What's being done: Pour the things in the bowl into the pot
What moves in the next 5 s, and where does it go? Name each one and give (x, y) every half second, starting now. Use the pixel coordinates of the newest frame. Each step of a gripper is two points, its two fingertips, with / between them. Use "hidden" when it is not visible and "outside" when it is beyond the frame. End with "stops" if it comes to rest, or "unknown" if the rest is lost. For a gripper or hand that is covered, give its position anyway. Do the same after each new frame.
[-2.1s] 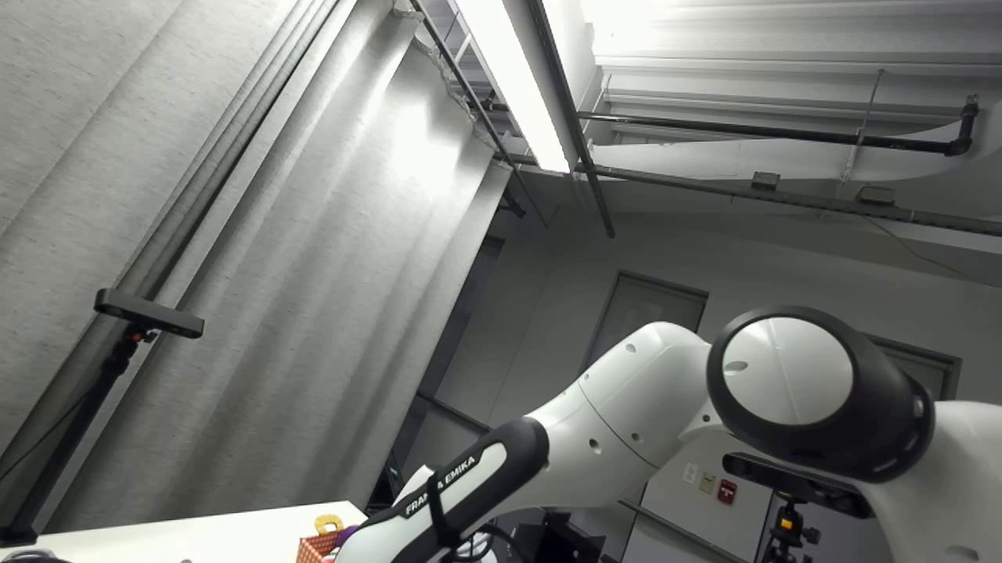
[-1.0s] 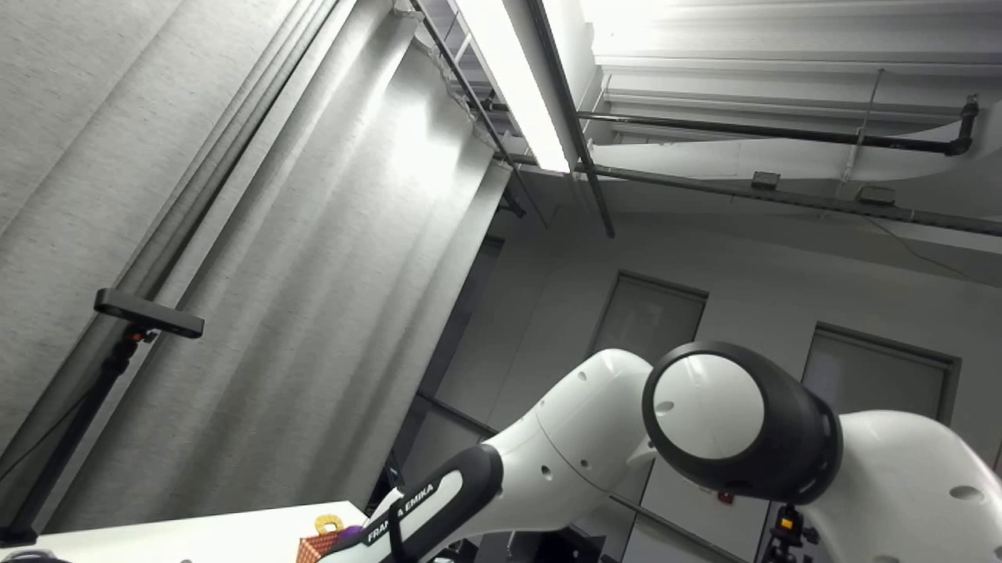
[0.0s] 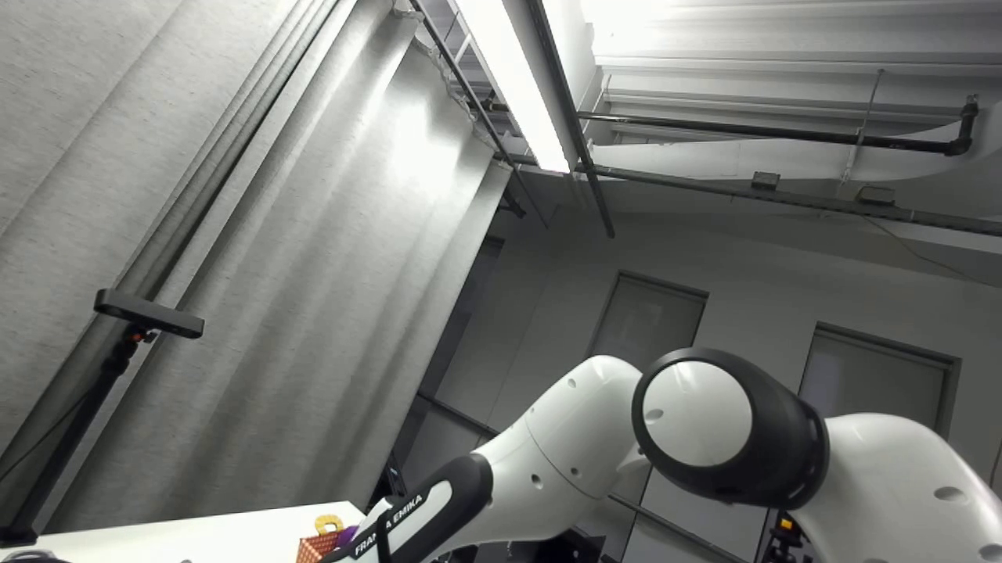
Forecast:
yellow bowl: hidden hidden hidden hidden hidden hidden (316, 556) (348, 558) hidden hidden hidden
gripper: outside outside outside outside outside outside (346, 557)/(344, 557) outside outside outside outside

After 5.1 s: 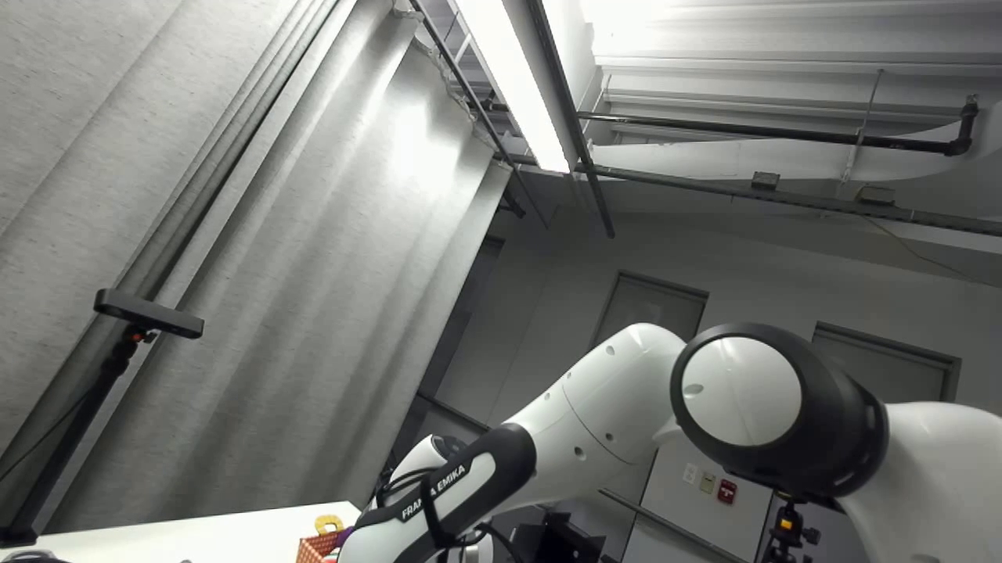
gripper: outside outside outside outside outside (322, 552)/(320, 554) (326, 545)/(325, 547) (332, 545)/(331, 546) outside outside outside

